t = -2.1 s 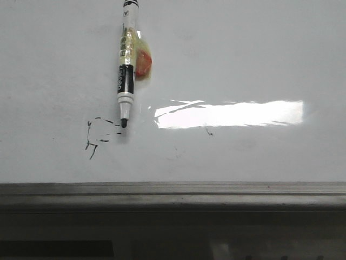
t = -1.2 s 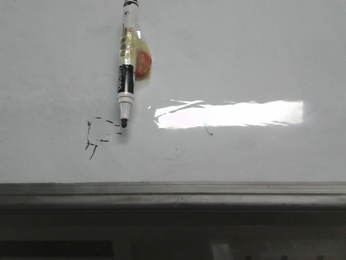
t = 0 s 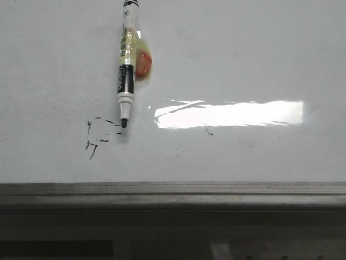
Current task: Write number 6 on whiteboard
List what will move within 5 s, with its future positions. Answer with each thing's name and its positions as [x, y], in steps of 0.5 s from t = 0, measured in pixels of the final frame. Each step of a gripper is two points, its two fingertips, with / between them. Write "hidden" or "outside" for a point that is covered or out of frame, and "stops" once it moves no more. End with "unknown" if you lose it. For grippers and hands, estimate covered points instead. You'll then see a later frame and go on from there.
black and white marker with taped magnet: [129, 61] [129, 61] [129, 61] [129, 61] [129, 61] [129, 61] [129, 61] [112, 58] [135, 34] [147, 39] [148, 41]
left gripper: outside outside outside outside outside outside [138, 85]/[98, 108] [119, 97]/[105, 106] [125, 58]/[115, 63] [137, 41]/[128, 50] [137, 42]/[128, 51]

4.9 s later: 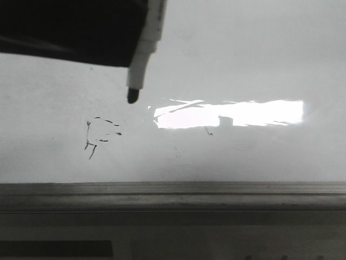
black and white marker with taped magnet: [146, 41] [156, 41] [166, 41] [277, 5] [276, 16] hidden hidden hidden [184, 24] [223, 27] [236, 23]

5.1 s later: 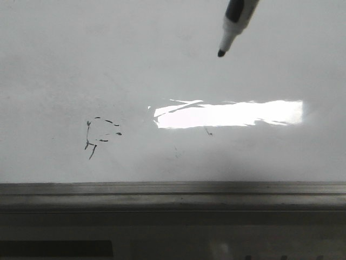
black and white marker with taped magnet: [237, 21] [217, 17] [210, 12] [217, 8] hidden [274, 10] [274, 8] [275, 6] [286, 8] [300, 12] [299, 13]

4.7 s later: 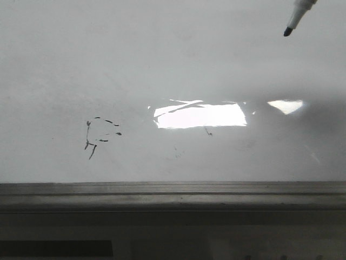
black and white marker with taped magnet: [299, 13] [299, 12] [312, 19] hidden [273, 3] [267, 6] [263, 11] [260, 15] [253, 15] [251, 30] [264, 61]

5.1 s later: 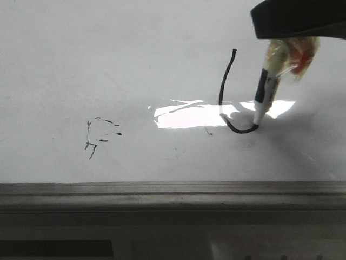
black and white marker with taped magnet: [278, 62] [261, 42] [245, 23] [229, 4] [224, 22] [216, 37] [193, 45] [179, 49] [177, 53] [172, 65] [151, 47]
left gripper: outside outside outside outside outside [218, 3]/[187, 28] [205, 5]/[173, 17] [197, 5]/[164, 10] [197, 11]/[165, 16] [196, 28]/[167, 35] [161, 69]/[142, 74]

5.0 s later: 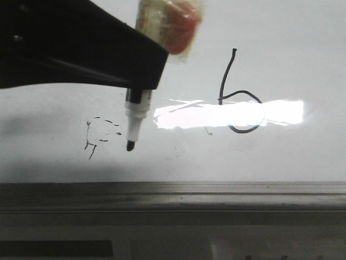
black and white marker with taped magnet: [150, 46] [112, 28] [125, 28] [142, 45] [152, 64] [163, 63] [165, 63] [167, 61] stops
left gripper: [160, 70]/[142, 75] [121, 41]/[107, 48] [136, 39]/[119, 45] [154, 60]/[136, 65] [163, 86]/[146, 91] [175, 81]/[157, 87] [177, 80]/[159, 87] [192, 75]/[156, 85] outside outside outside

